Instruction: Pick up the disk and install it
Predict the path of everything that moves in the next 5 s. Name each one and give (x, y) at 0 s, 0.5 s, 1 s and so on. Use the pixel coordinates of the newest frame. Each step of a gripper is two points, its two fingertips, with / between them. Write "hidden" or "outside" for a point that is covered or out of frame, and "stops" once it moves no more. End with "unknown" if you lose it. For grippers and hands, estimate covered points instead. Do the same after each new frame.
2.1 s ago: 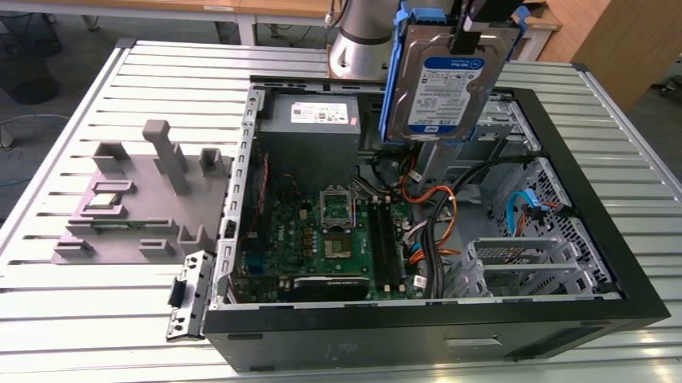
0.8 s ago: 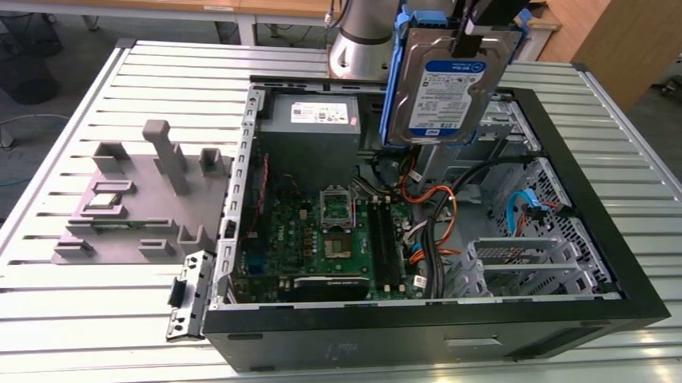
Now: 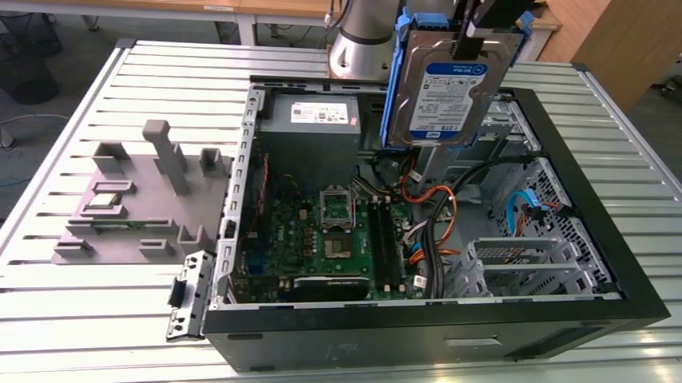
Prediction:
hard disk in blue caddy: (450, 85) (450, 85) (450, 86) (451, 88) (453, 94) (456, 101) (459, 107) (460, 109) (461, 112) stops
gripper: (453, 39)/(459, 55) (453, 40)/(459, 56) (453, 40)/(459, 56) (454, 41)/(460, 58) (456, 47)/(462, 64) (459, 53)/(465, 70) (462, 60)/(468, 78) (464, 65)/(471, 84) stops

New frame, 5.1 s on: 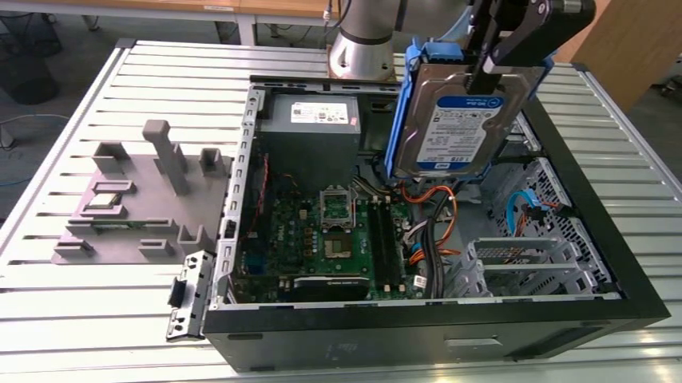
hard disk in blue caddy: (462, 116) (464, 120) (465, 123) (467, 128) (469, 133) (471, 139) (473, 144) (474, 149) (476, 153) stops
gripper: (466, 69)/(473, 88) (467, 71)/(474, 91) (469, 75)/(476, 95) (470, 80)/(478, 100) (473, 84)/(480, 105) (475, 89)/(483, 111) (477, 95)/(486, 118) (480, 101)/(488, 124) (481, 104)/(490, 128) stops

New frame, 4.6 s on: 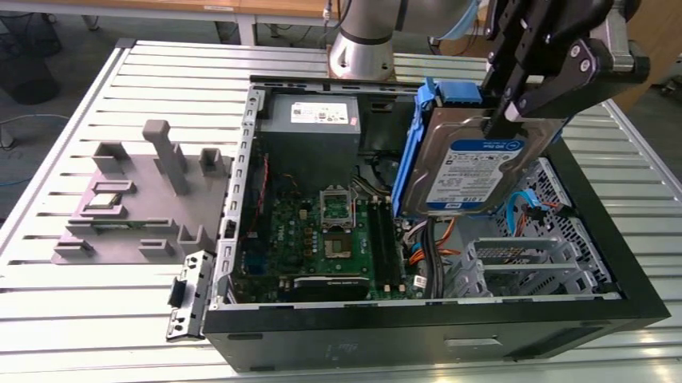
hard disk in blue caddy: (477, 156) (478, 158) (479, 159) (479, 160) (484, 161) (489, 161) (494, 162) (503, 162) (511, 162) (517, 163) (519, 163)
gripper: (483, 108)/(491, 131) (483, 108)/(492, 132) (483, 109)/(492, 133) (484, 111)/(493, 136) (485, 112)/(494, 136) (490, 112)/(500, 136) (500, 112)/(510, 136) (510, 112)/(520, 137) (518, 113)/(529, 137) (525, 113)/(536, 137) (528, 113)/(540, 137)

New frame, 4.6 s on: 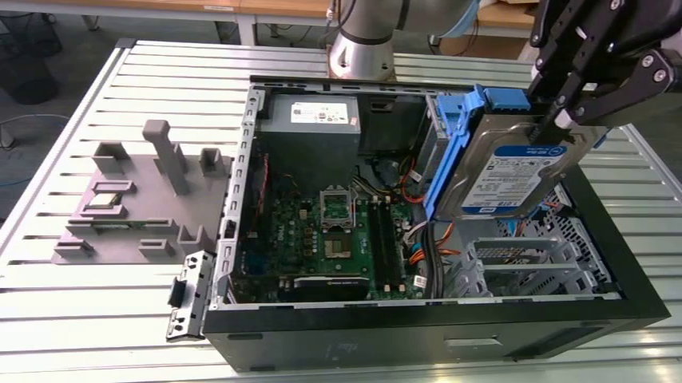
gripper: (526, 113)/(537, 137) (529, 113)/(541, 137) (531, 113)/(542, 137) (531, 114)/(543, 138) (532, 117)/(543, 141) (531, 117)/(543, 141) (523, 117)/(534, 142) (522, 117)/(533, 141) (525, 117)/(536, 142) (532, 117)/(544, 142) (540, 117)/(552, 142)

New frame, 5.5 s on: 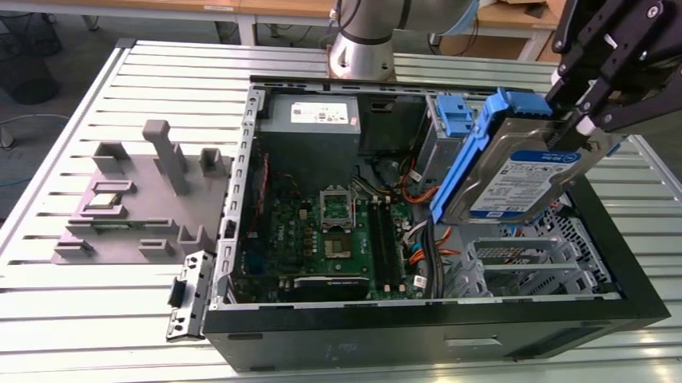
hard disk in blue caddy: (531, 166) (533, 171) (534, 173) (535, 173) (537, 173) (541, 173) (548, 173) (555, 173) (562, 173) (567, 173) (569, 173)
gripper: (543, 118)/(555, 142) (545, 121)/(557, 146) (547, 125)/(559, 150) (547, 125)/(560, 150) (548, 125)/(561, 150) (554, 125)/(567, 151) (564, 126)/(577, 151) (574, 126)/(588, 151) (580, 126)/(595, 151) stops

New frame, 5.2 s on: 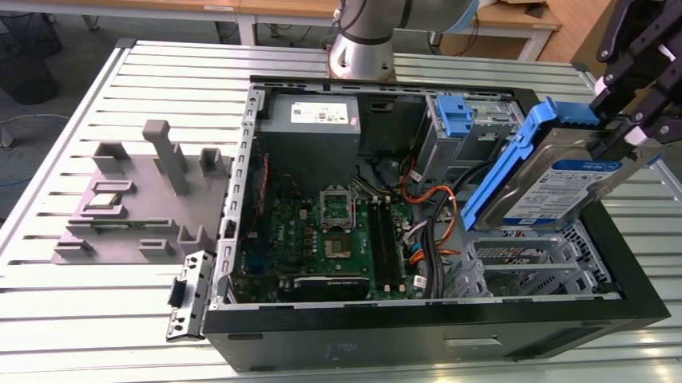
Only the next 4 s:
gripper: (584, 126)/(599, 151) (588, 126)/(602, 151) (592, 126)/(607, 151) (593, 126)/(608, 151) (593, 126)/(608, 151) (594, 127)/(609, 151) (597, 129)/(612, 154) stops

